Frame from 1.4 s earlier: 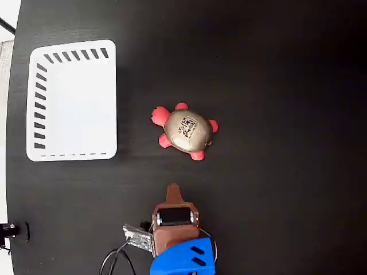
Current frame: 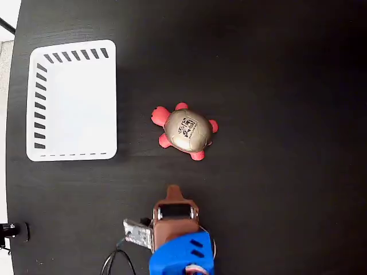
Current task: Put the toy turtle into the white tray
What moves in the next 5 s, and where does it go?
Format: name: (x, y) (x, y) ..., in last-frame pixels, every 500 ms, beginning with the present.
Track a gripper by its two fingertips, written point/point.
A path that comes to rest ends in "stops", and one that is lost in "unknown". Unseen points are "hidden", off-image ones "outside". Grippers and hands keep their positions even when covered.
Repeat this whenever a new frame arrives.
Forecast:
toy turtle with gold shell: (186, 131) (186, 131) (186, 131) (186, 131) (186, 131) (186, 131) (186, 131) (186, 131) (187, 130) (157, 117) (127, 104)
brown gripper on blue arm: (173, 186)/(173, 190) (179, 161)/(178, 167) (184, 136)/(182, 144) (191, 118)/(183, 144) (197, 105)/(182, 148) (197, 106)/(182, 150) (197, 106)/(182, 151) (197, 107)/(181, 151) (196, 113)/(181, 150) (166, 100)/(153, 137) (135, 86)/(124, 125)

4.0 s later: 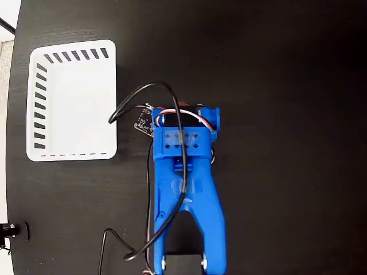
toy turtle with gold shell: (187, 130) (157, 117) (127, 104) (91, 94) (65, 99) (69, 104) (74, 109) (78, 112) stops
brown gripper on blue arm: (196, 113)/(181, 150) (166, 100)/(153, 137) (135, 86)/(124, 125) (98, 74)/(89, 115) (69, 77)/(66, 119) (72, 81)/(70, 123) (72, 74)/(71, 124) (72, 71)/(71, 124) (88, 80)/(86, 121) (122, 95)/(122, 113) (155, 143)/(156, 149)

